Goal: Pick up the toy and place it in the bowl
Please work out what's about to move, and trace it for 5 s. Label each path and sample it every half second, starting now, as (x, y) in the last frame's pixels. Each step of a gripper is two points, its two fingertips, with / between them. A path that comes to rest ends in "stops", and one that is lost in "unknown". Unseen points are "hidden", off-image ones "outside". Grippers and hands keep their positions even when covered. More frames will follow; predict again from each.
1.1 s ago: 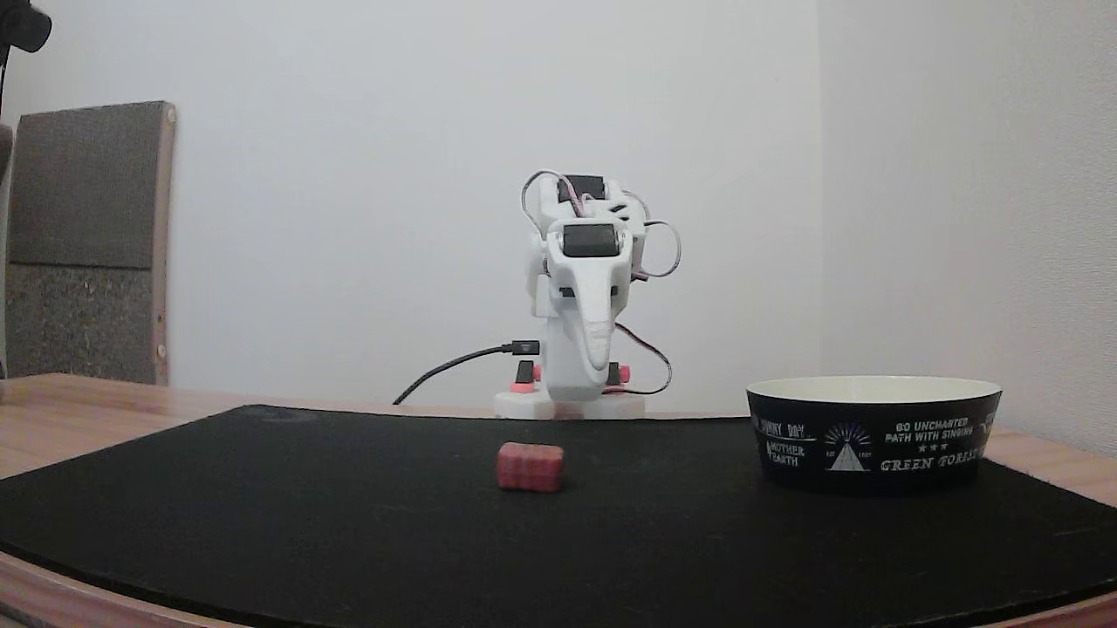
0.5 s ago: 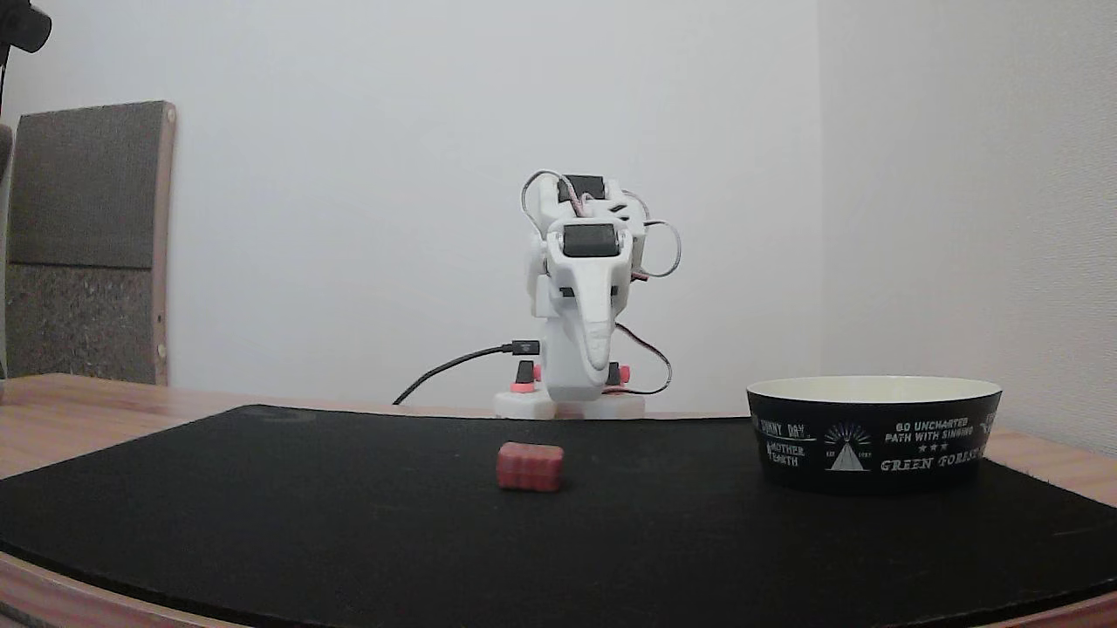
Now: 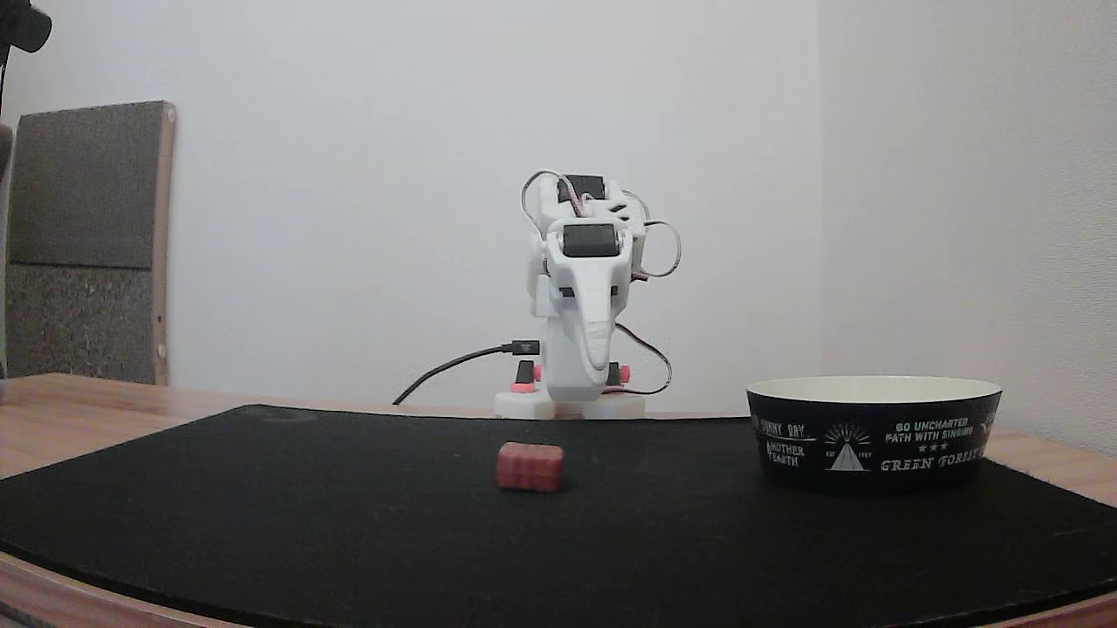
small red toy block: (531, 466) (531, 466) (531, 466) (531, 466) (531, 466) (531, 466) (531, 466) (531, 466) (531, 466) (531, 466) (557, 432)
white robot gripper: (599, 363)/(597, 368) (599, 363)/(597, 368) (599, 363)/(597, 368) (599, 363)/(597, 368) (599, 363)/(597, 368) (606, 302)/(605, 375) (594, 229)/(595, 364) (557, 288)/(567, 369) (497, 411)/(523, 422) (523, 485)/(531, 469) (562, 457)/(561, 443)

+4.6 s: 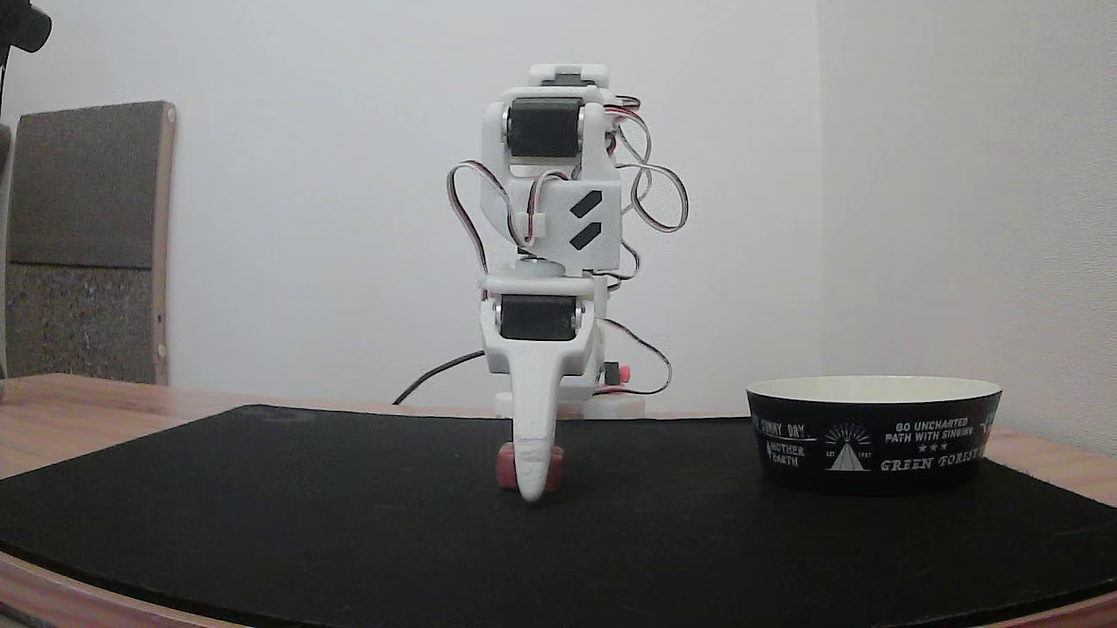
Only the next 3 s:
small red toy block: (531, 466) (564, 424) (597, 382) hidden hidden hidden hidden
white robot gripper: (531, 499)/(534, 478) (570, 447)/(568, 434) (609, 394)/(602, 391) (782, 265)/(727, 332) (908, 194)/(798, 344) (744, 277)/(689, 355) (579, 361)/(579, 366)

